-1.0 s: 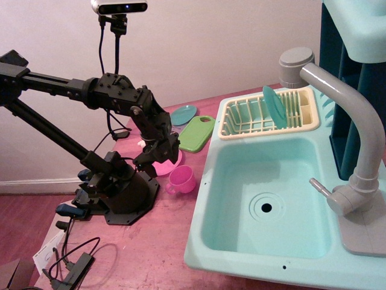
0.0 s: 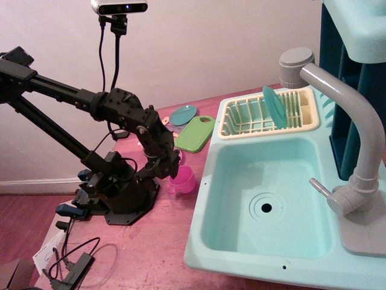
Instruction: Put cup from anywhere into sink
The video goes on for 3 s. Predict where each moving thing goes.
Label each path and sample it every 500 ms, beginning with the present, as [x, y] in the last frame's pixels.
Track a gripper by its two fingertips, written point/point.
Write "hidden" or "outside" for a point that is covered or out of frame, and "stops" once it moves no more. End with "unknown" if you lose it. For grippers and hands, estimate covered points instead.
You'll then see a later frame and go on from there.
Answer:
pink cup: [182, 180] [182, 180] [185, 178] [188, 177] [192, 177] [180, 148] [168, 119]
black robot gripper: [153, 193]/[174, 179] [159, 197]/[179, 183] [168, 193]/[184, 181] [177, 187]/[184, 182] [184, 188]/[190, 184] [170, 159]/[176, 154] [156, 129]/[162, 125]

